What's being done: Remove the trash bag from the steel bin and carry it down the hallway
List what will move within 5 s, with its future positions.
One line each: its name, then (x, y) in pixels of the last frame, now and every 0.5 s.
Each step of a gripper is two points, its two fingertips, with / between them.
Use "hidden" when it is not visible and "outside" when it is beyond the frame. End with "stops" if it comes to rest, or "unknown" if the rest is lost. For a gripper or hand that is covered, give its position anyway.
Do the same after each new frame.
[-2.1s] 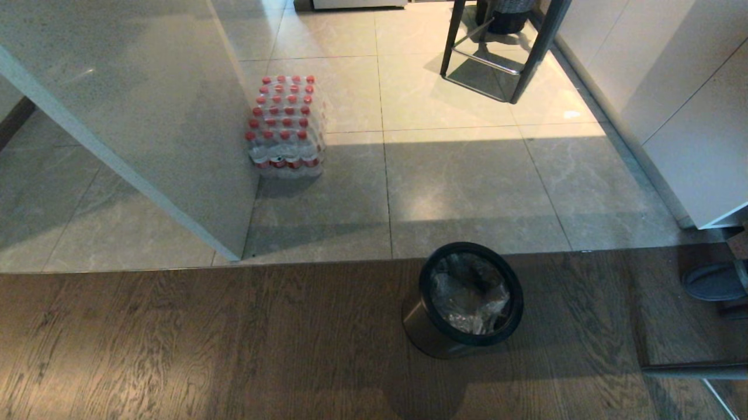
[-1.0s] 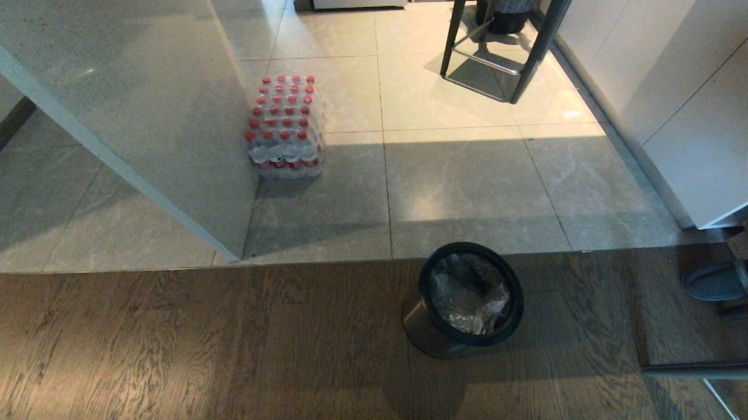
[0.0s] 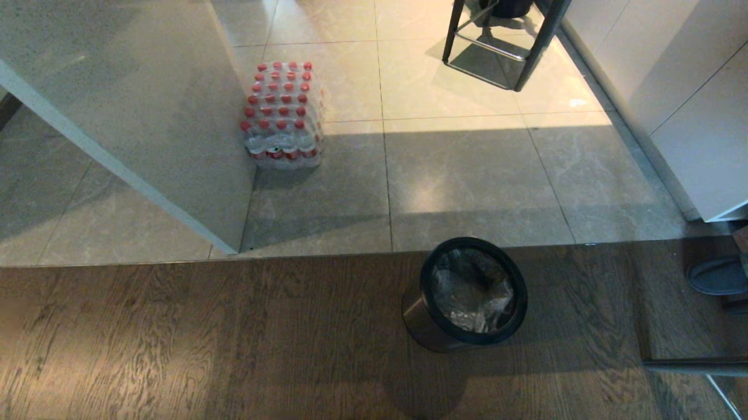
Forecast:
robot's right gripper: outside outside (624, 291)/(625, 290) (515, 333)/(526, 322) (459, 356)/(482, 318) (459, 326)/(489, 283) (457, 336)/(490, 293) (452, 352)/(484, 308) (420, 331)/(451, 293) (407, 328)/(437, 292) (412, 322)/(429, 300)

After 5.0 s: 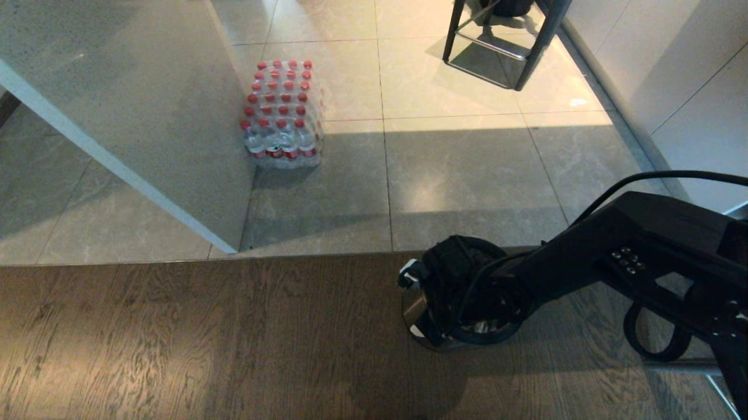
steel bin outer shell with black rim: (462, 294) (461, 294) (462, 294) (468, 290) (482, 285) (514, 278) (556, 270) (598, 262) (627, 262) (652, 256) (663, 258)
clear plastic trash bag: (469, 293) (469, 293) hidden hidden hidden hidden (459, 307) stops
robot's right gripper: (412, 322)/(429, 300) (426, 316)/(432, 308) (432, 315)/(439, 307) (439, 305)/(446, 296) (458, 298)/(465, 288) (498, 296)/(505, 284) (555, 291)/(561, 276) (605, 292)/(612, 275) (663, 298)/(671, 279) (675, 285)/(687, 271) (657, 268)/(671, 260)

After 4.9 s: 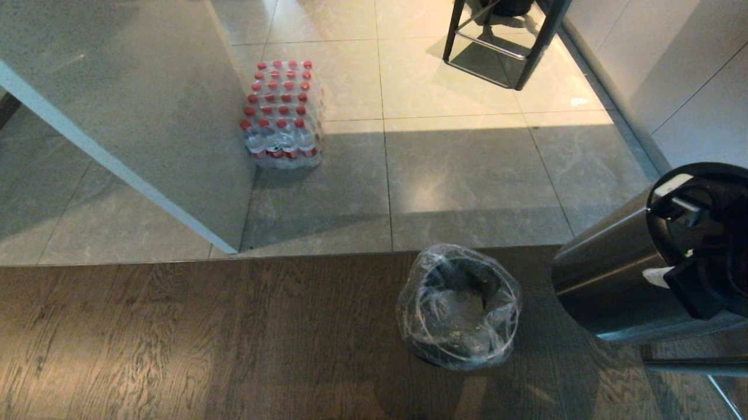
steel bin outer shell with black rim: (664, 255) (657, 276) (615, 283) (591, 276) (590, 271) stops
robot's right gripper: (658, 264)/(672, 255) (652, 274)/(666, 268) (588, 264)/(599, 262) (565, 255)/(575, 254) (566, 249)/(583, 247) (562, 240)/(599, 235) (585, 245)/(593, 243) (551, 288)/(552, 288) (527, 300)/(530, 299) (500, 308)/(525, 298) (477, 297)/(508, 279)

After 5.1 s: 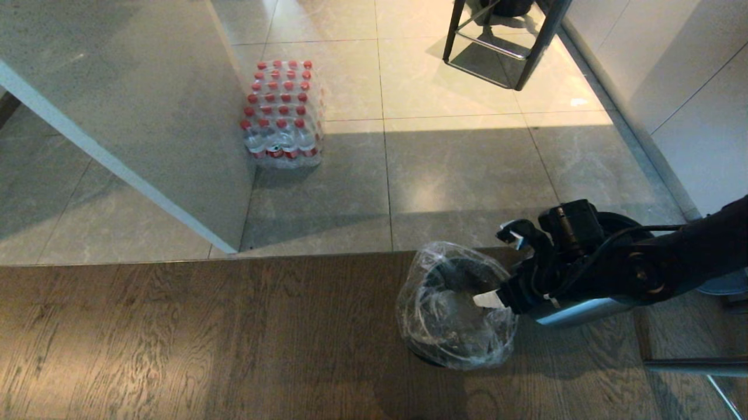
clear plastic trash bag: (459, 307) (459, 307) (459, 307) (459, 307) (458, 305) (452, 293) (456, 289) (457, 284) stops
black inner bin with metal ring: (459, 310) (459, 310) (459, 310) (459, 310) (458, 309) (453, 299) (456, 296) stops
robot's right gripper: (475, 295)/(505, 276) (474, 285)/(507, 266) (485, 274)/(521, 257) (479, 278)/(515, 264) (491, 275)/(501, 271) (498, 265)/(498, 265) (497, 275)/(508, 268) (490, 280)/(516, 265) (484, 280)/(517, 265) (483, 279)/(518, 264) (491, 273)/(508, 266)

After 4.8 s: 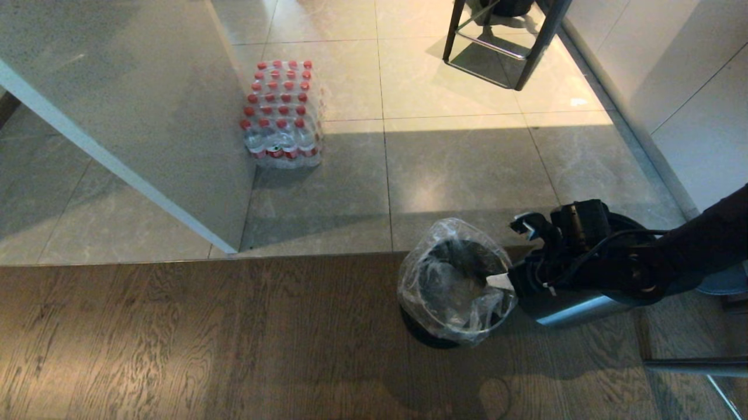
robot's right gripper: (488, 275)/(513, 264) (500, 268)/(500, 268) (487, 268)/(488, 268) (462, 274)/(462, 274) (467, 267)/(487, 260) (487, 255)/(519, 244) (486, 266)/(521, 255) (477, 272)/(514, 261) (486, 268)/(497, 264) (491, 266)/(492, 266) (494, 259)/(495, 259)

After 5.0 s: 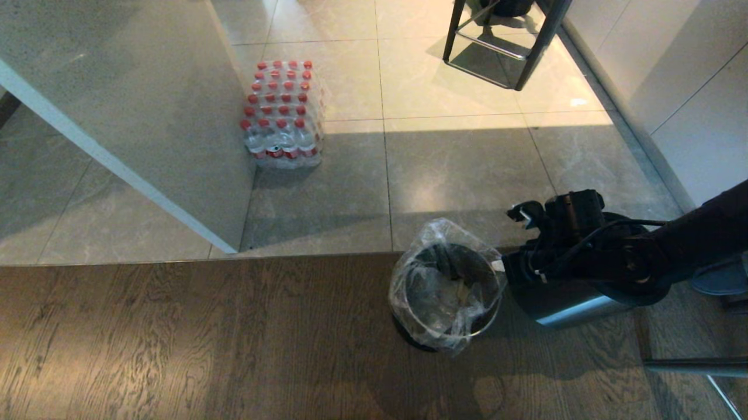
robot's right gripper: (494, 259)/(495, 259) (480, 267)/(480, 267) (455, 277)/(456, 276) (439, 284)/(440, 283) (431, 292)/(443, 286) (419, 291)/(447, 280) (407, 281)/(440, 271) (403, 282)/(437, 271) (407, 284)/(442, 272) stops

